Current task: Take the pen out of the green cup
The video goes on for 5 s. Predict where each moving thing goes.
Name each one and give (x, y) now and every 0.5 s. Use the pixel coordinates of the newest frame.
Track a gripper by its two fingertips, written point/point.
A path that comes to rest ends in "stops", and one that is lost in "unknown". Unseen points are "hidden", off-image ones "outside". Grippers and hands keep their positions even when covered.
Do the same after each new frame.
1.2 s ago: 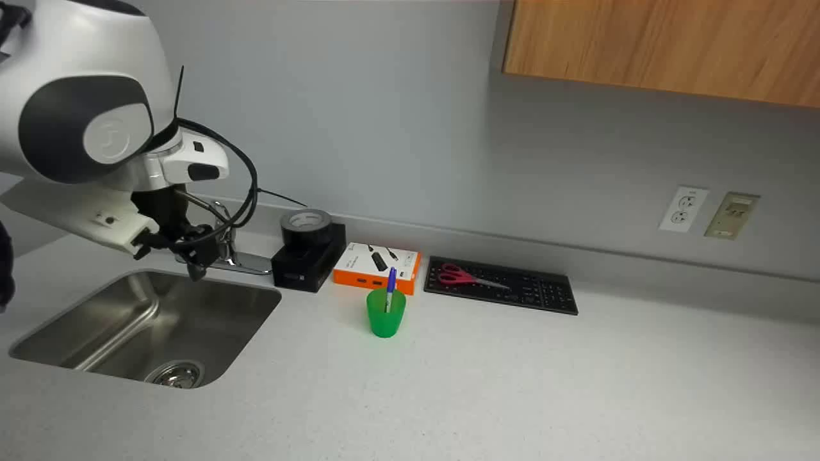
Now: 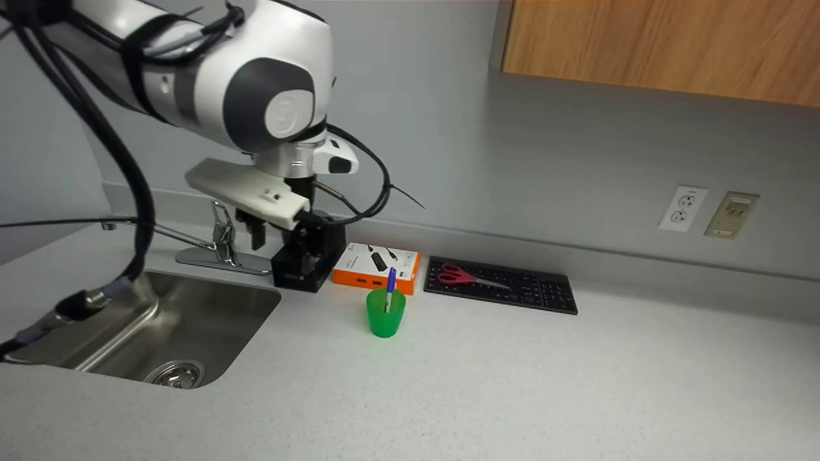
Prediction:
pen with blue cap: (389, 297) (389, 297) (389, 297) (389, 297) (389, 297) (389, 297) (385, 298) (378, 297) (381, 279) (336, 275) (309, 282)
green plastic cup: (386, 312) (386, 312) (386, 312) (386, 312) (386, 312) (386, 312) (379, 311) (369, 309) stops
robot gripper: (255, 248)/(305, 273) (299, 237)/(345, 260) (309, 240)/(354, 263) (344, 252)/(386, 276) (356, 261)/(396, 282) (368, 270)/(405, 287) (376, 273)/(401, 285) (383, 273)/(390, 278) (387, 252)/(392, 257) (345, 247)/(350, 252) (318, 250)/(329, 256)

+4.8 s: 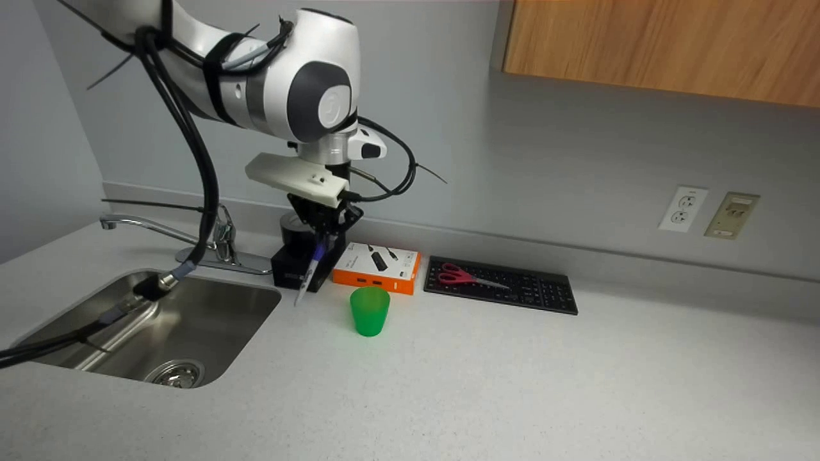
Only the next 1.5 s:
pen with blue cap: (310, 273) (308, 295) (305, 317) (304, 334)
robot gripper: (319, 243)/(325, 248) (317, 261)/(333, 268) (315, 279)/(341, 288) (314, 293)/(347, 303)

